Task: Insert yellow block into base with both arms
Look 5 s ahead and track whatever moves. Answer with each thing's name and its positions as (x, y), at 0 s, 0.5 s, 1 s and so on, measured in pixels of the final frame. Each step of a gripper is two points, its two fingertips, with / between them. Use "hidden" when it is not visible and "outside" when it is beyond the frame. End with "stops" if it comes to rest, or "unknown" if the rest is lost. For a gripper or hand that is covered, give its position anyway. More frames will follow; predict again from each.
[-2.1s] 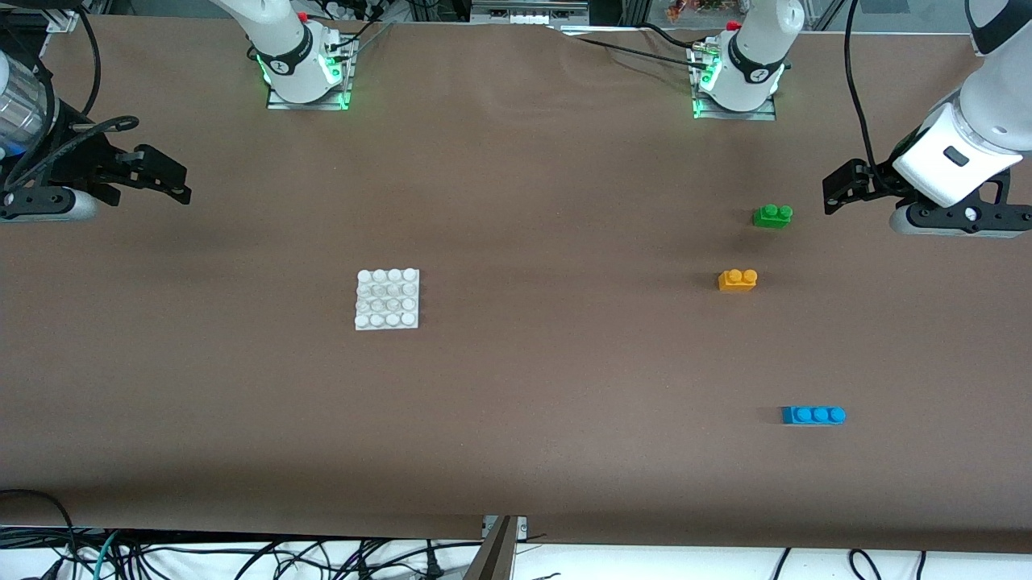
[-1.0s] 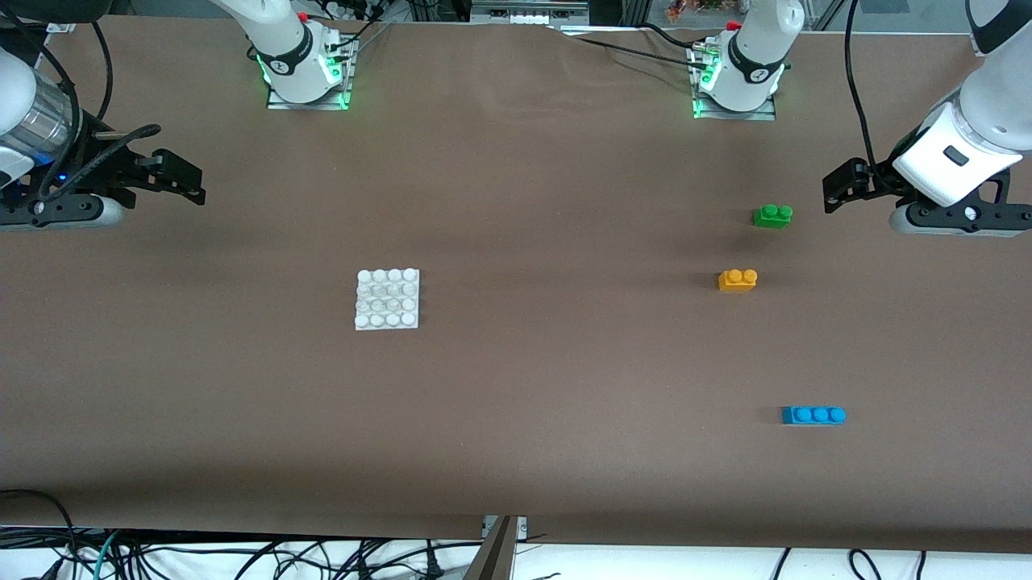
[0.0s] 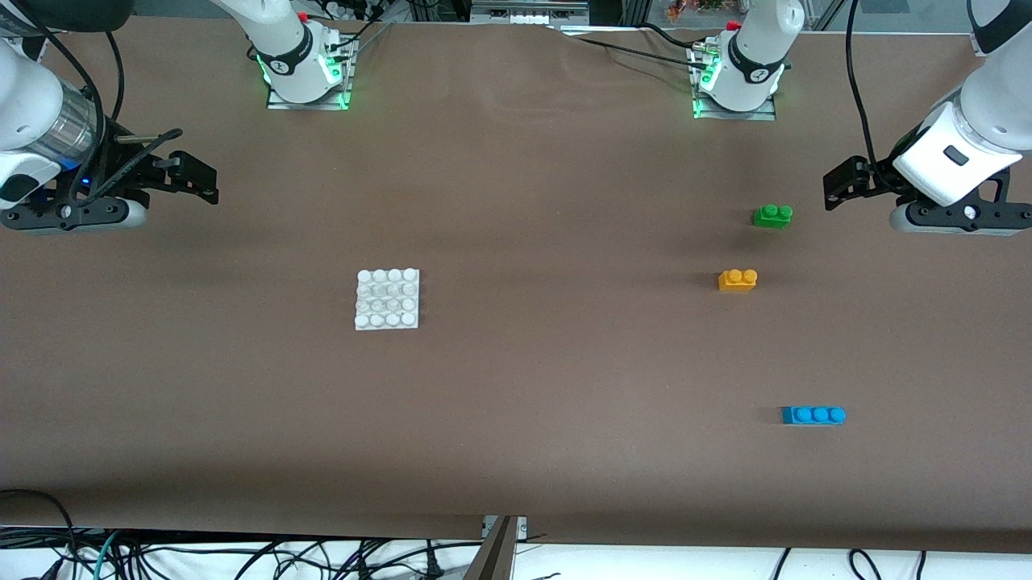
white studded base plate: (387, 300) (387, 300) (387, 300) (387, 300) (387, 300) (387, 300) (387, 300) (389, 300) (394, 299) (418, 298) (459, 299)
robot's right gripper: (150, 202)/(213, 198) (158, 205)/(220, 200) (230, 254)/(283, 255) (314, 283)/(359, 286) (334, 300)/(375, 304) (351, 301)/(388, 306) (354, 299)/(390, 304) (356, 301)/(386, 304) (358, 301)/(384, 305) (386, 298)/(412, 300) (428, 299)/(454, 303)

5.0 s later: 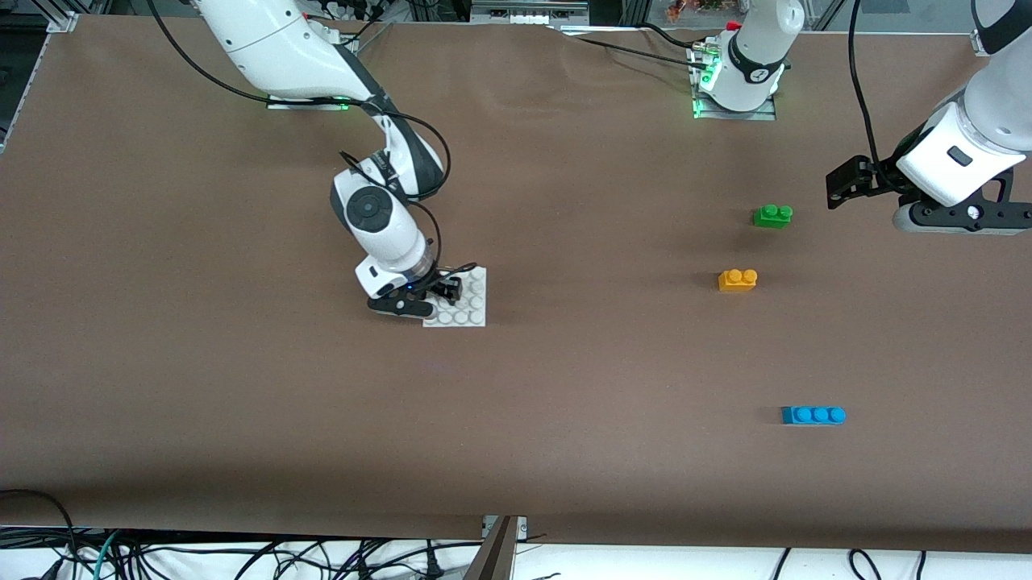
white studded base plate: (455, 298) (501, 306) (542, 303) (560, 300) stops
robot's left gripper: (831, 202)/(896, 203) (831, 202)/(896, 203) (831, 202)/(897, 203) (831, 200)/(896, 201) (830, 200)/(895, 201) (826, 233)/(886, 232) (795, 276)/(846, 277) (736, 284)/(780, 287) (720, 274)/(762, 278) (717, 270)/(758, 274) (721, 272)/(751, 274)
robot's right gripper: (424, 298)/(450, 302) (471, 305)/(497, 310) (513, 302)/(539, 307) (533, 299)/(560, 303) (523, 297)/(563, 306) (411, 302)/(464, 310) (169, 194)/(234, 190) (119, 145)/(186, 140) (122, 151)/(188, 147) (119, 161)/(184, 158) (97, 165)/(167, 164)

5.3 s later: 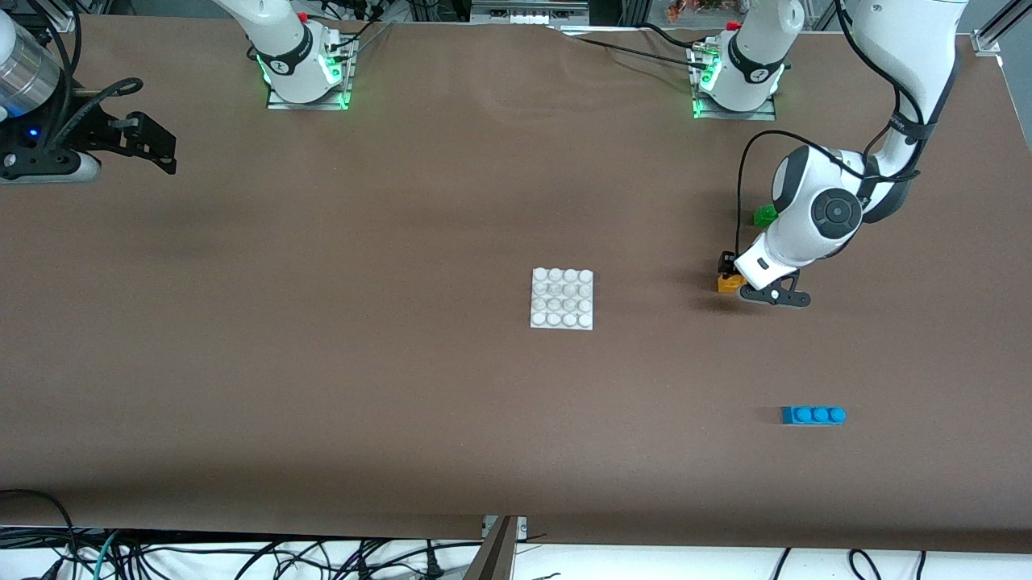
yellow block: (735, 282) (720, 277) hidden hidden hidden hidden hidden hidden hidden (563, 287) (563, 287)
robot's left gripper: (725, 274)/(752, 277) (711, 269)/(741, 274) (614, 270)/(645, 276) (557, 278)/(586, 278) (553, 282)/(581, 282) (552, 282)/(580, 282) (549, 282)/(577, 283) (549, 282)/(577, 284) (542, 285)/(585, 287) (597, 287)/(648, 285) (763, 289)/(824, 288)

